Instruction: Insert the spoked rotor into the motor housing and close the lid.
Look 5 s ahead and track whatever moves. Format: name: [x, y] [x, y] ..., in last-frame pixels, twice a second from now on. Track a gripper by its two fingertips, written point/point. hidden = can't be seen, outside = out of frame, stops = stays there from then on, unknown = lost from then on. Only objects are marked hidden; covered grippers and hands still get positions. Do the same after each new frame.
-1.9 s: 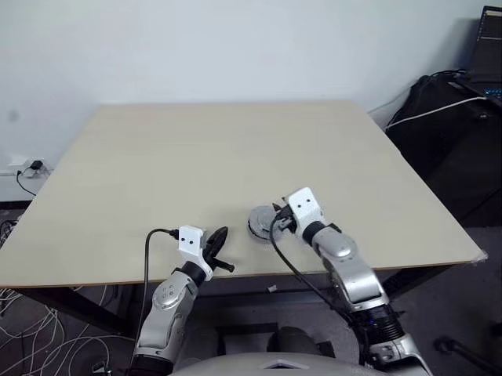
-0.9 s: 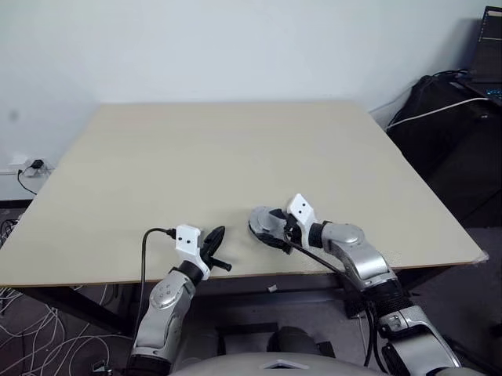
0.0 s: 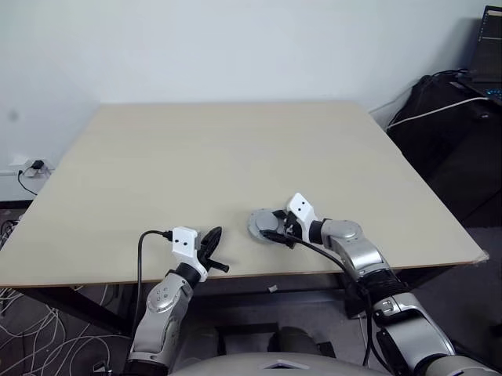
left gripper: [219, 226]/[221, 228] [219, 226]/[221, 227] [219, 225]/[222, 227] [220, 225]/[222, 226] [220, 225]/[223, 227] [221, 226]/[223, 227] [222, 226]/[224, 227] [222, 226]/[224, 228] [245, 213]/[246, 215] [261, 205]/[263, 208] [264, 213]/[265, 215]

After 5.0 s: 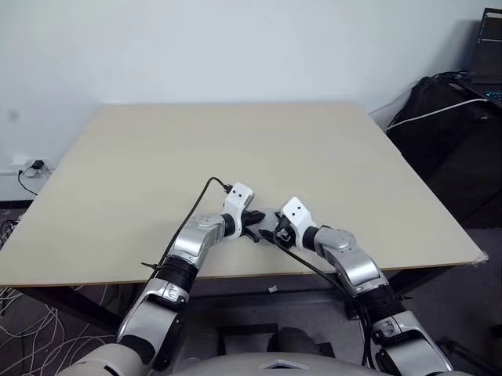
grey round lid: [266, 223] [266, 224] [271, 224] [275, 225] [277, 225] [277, 225] [273, 224] [268, 223] [267, 223] stops
grey motor housing: [266, 227] [266, 227] [271, 228] [275, 229] [277, 229] [277, 230] [273, 229] [268, 227] stops
left gripper: [264, 213]/[265, 215] [266, 215]/[266, 218] [270, 217]/[270, 219] [272, 218]/[272, 220] [274, 218]/[274, 221] [276, 219]/[276, 222] [276, 220]/[276, 222] [275, 221]/[275, 224] [275, 221]/[275, 223] [271, 221]/[271, 223] [266, 220]/[266, 223]
right gripper: [258, 230]/[275, 213] [259, 231]/[275, 214] [261, 233]/[278, 214] [271, 234]/[292, 216] [293, 220]/[316, 219] [292, 221]/[303, 230] [283, 222]/[293, 234] [275, 220]/[287, 236] [272, 219]/[283, 235] [276, 214]/[284, 231] [280, 220]/[286, 233]

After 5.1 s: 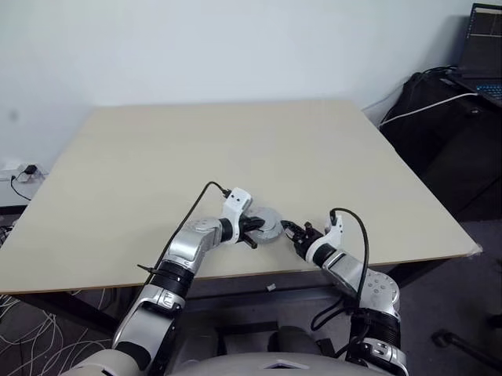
left gripper: [265, 220]/[265, 222] [263, 219]/[263, 222] [262, 219]/[262, 222] [260, 219]/[260, 221] [258, 218]/[258, 220] [255, 215]/[255, 218] [255, 215]/[255, 218] [255, 215]/[255, 218] [254, 215]/[254, 217] stops
right gripper: [281, 222]/[286, 233] [278, 223]/[283, 234] [270, 222]/[279, 235] [267, 220]/[277, 236] [266, 221]/[275, 237] [263, 228]/[270, 239] [265, 222]/[272, 235] [266, 209]/[276, 229] [264, 208]/[275, 228] [263, 207]/[274, 227] [261, 212]/[271, 230]

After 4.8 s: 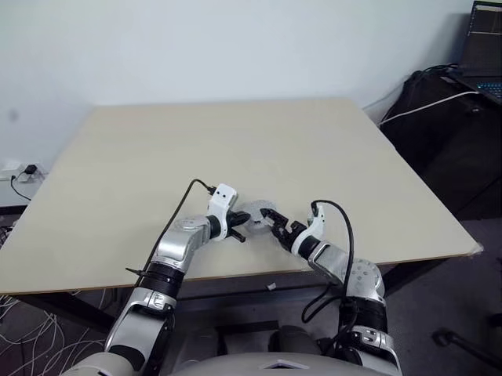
grey round lid: [258, 214] [258, 215] [258, 215] [258, 216] [260, 211] [257, 195] [239, 197] [228, 205] [227, 207] stops
grey motor housing: [258, 219] [258, 219] [258, 220] [258, 221] [260, 216] [257, 200] [239, 203] [228, 212] [227, 213] stops
left gripper: [250, 215]/[250, 217] [250, 214]/[250, 216] [250, 213]/[250, 216] [249, 213]/[249, 215] [232, 210]/[232, 213] [225, 218]/[226, 222] [228, 214]/[227, 228] [228, 207]/[226, 228] [225, 206]/[223, 227] stops
right gripper: [260, 210]/[271, 229] [262, 215]/[271, 231] [264, 221]/[270, 233] [264, 222]/[269, 234] [267, 217]/[272, 229] [265, 202]/[271, 215] [249, 203]/[256, 218] [239, 211]/[247, 226] [238, 213]/[245, 227] [237, 213]/[244, 227] [238, 202]/[246, 222]

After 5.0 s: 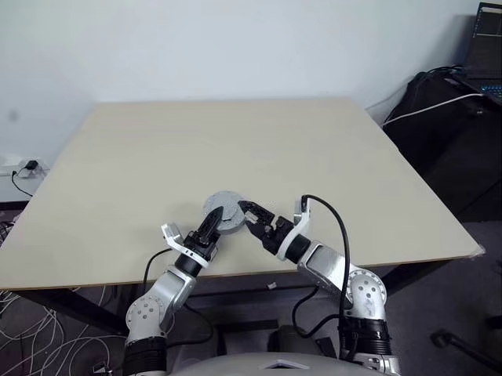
grey round lid: [225, 209] [213, 208] [176, 203] [156, 198] [144, 206] [144, 210] [146, 213] stops
grey motor housing: [225, 215] [213, 212] [176, 207] [157, 202] [144, 209] [145, 214] [147, 218] stops
left gripper: [223, 207]/[220, 227] [211, 205]/[209, 224] [174, 200]/[174, 217] [154, 194]/[155, 211] [140, 202]/[144, 218] [142, 206]/[145, 223] [165, 215]/[164, 237] [196, 221]/[205, 239] [200, 216]/[230, 226] [204, 222]/[232, 234] [204, 224]/[232, 235]
right gripper: [238, 202]/[246, 222] [253, 220]/[275, 215] [245, 237]/[268, 219] [246, 238]/[271, 217] [248, 237]/[273, 215] [247, 240]/[272, 219] [249, 241]/[274, 222] [260, 241]/[287, 224] [273, 243]/[301, 228] stops

